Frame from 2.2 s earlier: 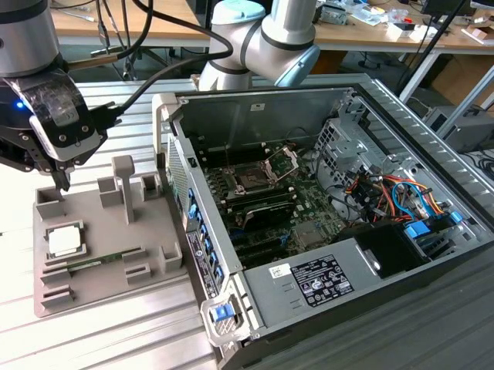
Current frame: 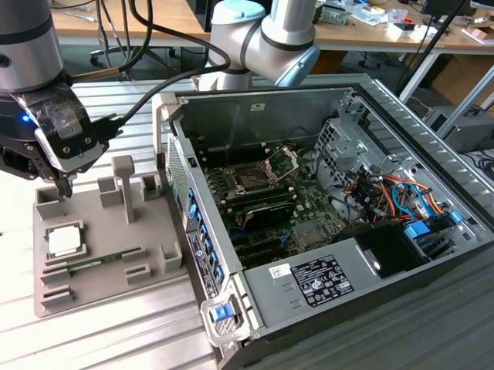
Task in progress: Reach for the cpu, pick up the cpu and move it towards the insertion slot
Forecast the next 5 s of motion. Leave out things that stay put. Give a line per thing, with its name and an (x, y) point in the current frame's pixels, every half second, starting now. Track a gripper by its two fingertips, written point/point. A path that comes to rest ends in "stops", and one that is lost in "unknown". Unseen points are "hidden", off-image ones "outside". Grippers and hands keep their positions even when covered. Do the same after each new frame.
gripper: (65, 188)/(65, 188) (66, 189)/(66, 189) (66, 190)/(66, 190) (67, 192)/(67, 192) (67, 192)/(67, 192) (67, 193)/(67, 193) (68, 194)/(68, 194) (68, 196)/(68, 196) stops

